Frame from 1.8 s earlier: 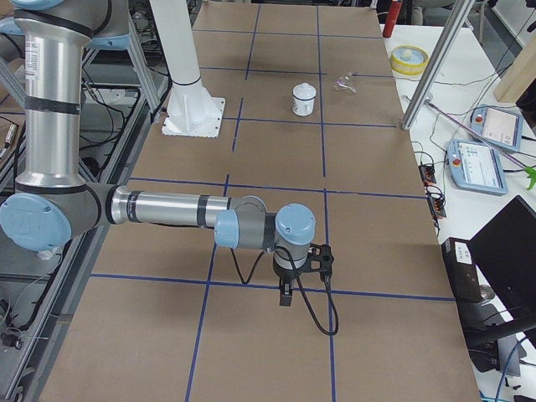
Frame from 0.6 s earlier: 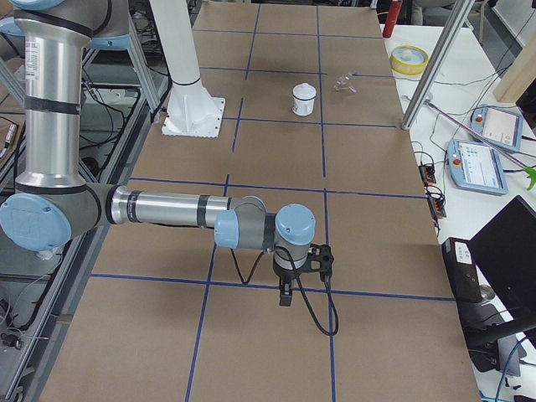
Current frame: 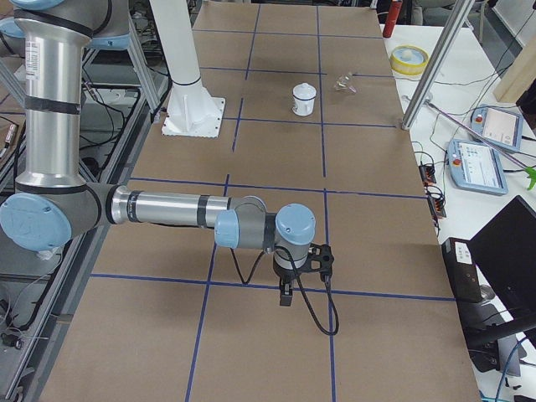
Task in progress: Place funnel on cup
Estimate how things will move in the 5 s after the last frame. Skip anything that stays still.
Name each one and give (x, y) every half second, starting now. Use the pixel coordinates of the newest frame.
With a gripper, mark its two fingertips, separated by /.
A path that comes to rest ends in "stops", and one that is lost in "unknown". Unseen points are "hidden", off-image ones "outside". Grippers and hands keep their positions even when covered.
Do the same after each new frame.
robot's left gripper: outside (332, 29)/(329, 33) (326, 49)/(327, 58) (312, 71)/(314, 82) (306, 78)/(308, 89) (302, 83)/(303, 92) (299, 86)/(300, 94) (300, 84)/(301, 92) stops

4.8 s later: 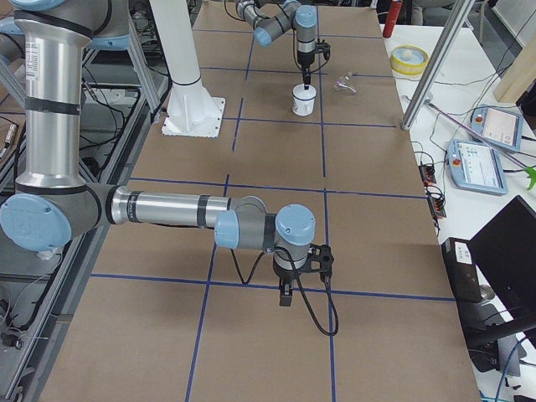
white cup lid: (304, 90) (304, 89) (304, 89) (301, 83) (297, 76) (287, 86) (277, 99) stops
robot's left gripper: (303, 84)/(305, 92) (304, 85)/(305, 92) (304, 86)/(304, 91) (303, 80)/(304, 84) (295, 71)/(295, 74) (279, 83)/(279, 87) (276, 94)/(276, 99) (276, 95)/(276, 100) (278, 87)/(278, 96) (303, 62)/(306, 70) (324, 55)/(333, 55)

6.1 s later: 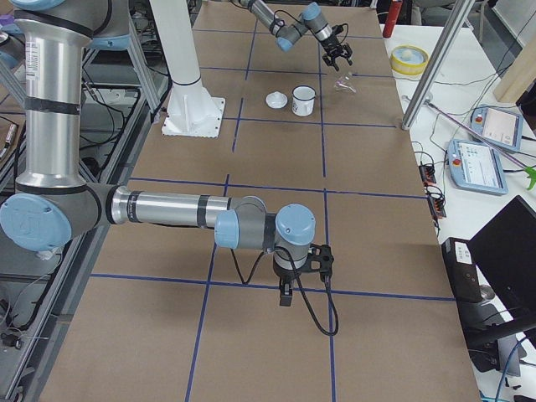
clear funnel: (344, 83) (344, 83) (344, 83) (346, 78) (347, 73) (332, 63) (315, 59) (310, 68) (305, 77) (302, 85) (302, 87)
robot's left gripper: (337, 73)/(349, 68) (341, 76)/(351, 71) (343, 77)/(351, 73) (348, 75)/(349, 75) (348, 67)/(349, 67) (336, 52)/(337, 52) (323, 56)/(324, 56) (316, 73)/(316, 74) (307, 81)/(308, 81) (309, 90)/(309, 90) (308, 93)/(308, 94)

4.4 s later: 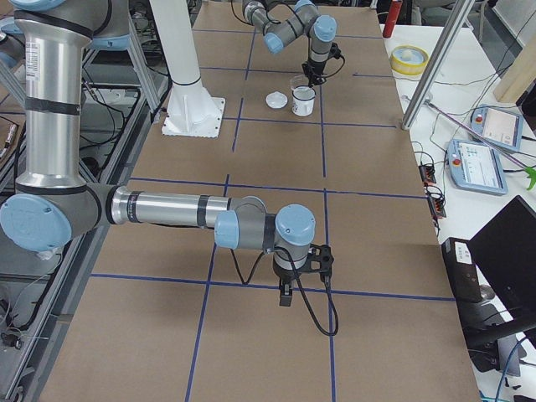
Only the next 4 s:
robot's left gripper: (308, 88)/(309, 89) (308, 93)/(309, 93) (304, 91)/(309, 97) (305, 64)/(313, 75) (323, 26)/(324, 36) outside outside outside outside

